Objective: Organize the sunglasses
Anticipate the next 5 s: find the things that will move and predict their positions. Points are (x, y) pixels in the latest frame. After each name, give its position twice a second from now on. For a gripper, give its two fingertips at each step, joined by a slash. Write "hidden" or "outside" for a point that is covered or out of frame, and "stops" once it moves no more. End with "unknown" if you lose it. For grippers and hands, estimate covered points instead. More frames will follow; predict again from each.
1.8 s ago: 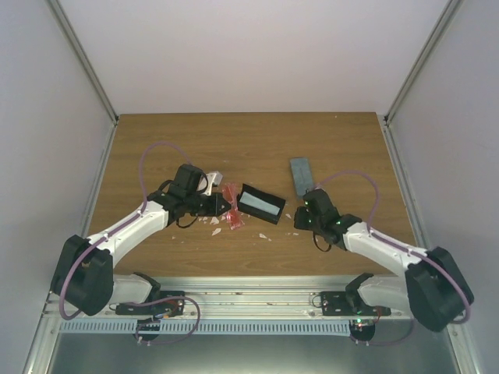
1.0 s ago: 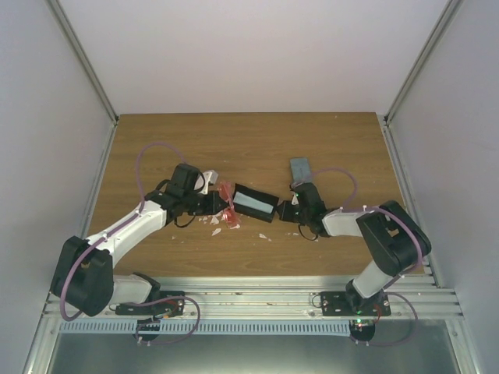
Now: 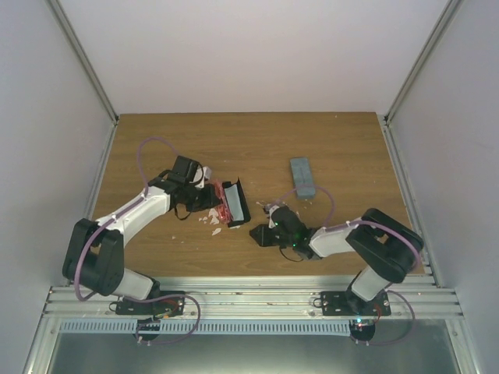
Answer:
red sunglasses: (221, 203) (228, 195) (230, 198) (231, 201) (231, 201) stops
robot's left gripper: (218, 203)/(219, 202) (224, 195)/(225, 195) (226, 199)/(228, 199) (229, 201)/(230, 201) (228, 202)/(229, 202) (227, 203)/(230, 202) (234, 200)/(239, 198) (235, 202)/(241, 200) (237, 198)/(240, 196) (223, 189)/(228, 187) (218, 210)/(224, 207)
robot's right gripper: (250, 233)/(254, 233) (268, 234)/(273, 235) (275, 236)/(280, 236) (279, 237)/(285, 237) (279, 237)/(285, 237) (280, 239)/(286, 239) (280, 239)/(286, 239) (278, 228)/(284, 228) (249, 207)/(252, 207) (230, 206)/(236, 205) (235, 207)/(241, 205)

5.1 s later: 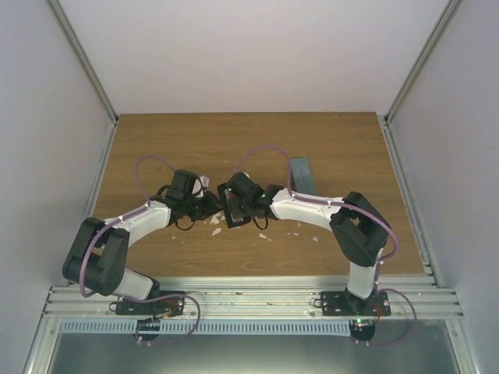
robot's left gripper: (219, 209)/(225, 206) (221, 212)/(227, 209) (220, 213)/(226, 210) (220, 215)/(225, 212) (220, 215)/(225, 213) (221, 216)/(226, 213) (221, 216)/(226, 213) (221, 215)/(226, 212) (214, 209)/(218, 208) (220, 218)/(223, 216) (223, 217)/(226, 216)
robot's right gripper: (234, 206)/(241, 204) (236, 208)/(237, 208) (232, 210)/(232, 210) (233, 208)/(239, 207) (239, 207)/(240, 207) (238, 210)/(239, 210) (236, 211)/(237, 210) (233, 207)/(237, 206) (257, 191)/(262, 191) (246, 207)/(255, 205) (234, 215)/(245, 212)

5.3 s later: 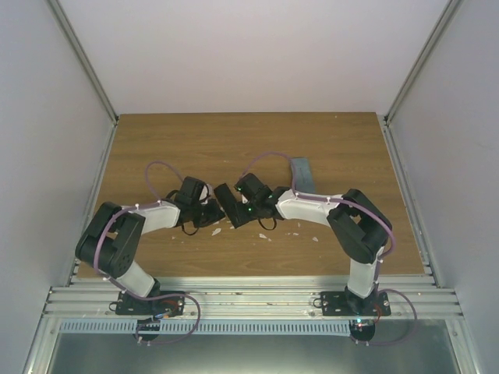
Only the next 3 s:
black glasses case: (231, 205) (231, 205) (232, 204) (254, 195) (265, 190) stops
robot's left gripper: (221, 216)/(224, 215) (195, 196)/(201, 194) (189, 200)/(196, 197) (190, 204)/(197, 202) (191, 207)/(202, 203) (182, 195)/(203, 191) (153, 189)/(182, 192)
robot's right gripper: (233, 215)/(245, 212) (228, 210)/(248, 203) (230, 210)/(245, 205) (245, 203)/(260, 201) (261, 193)/(279, 194) (265, 178)/(294, 177) (349, 188)/(380, 200)

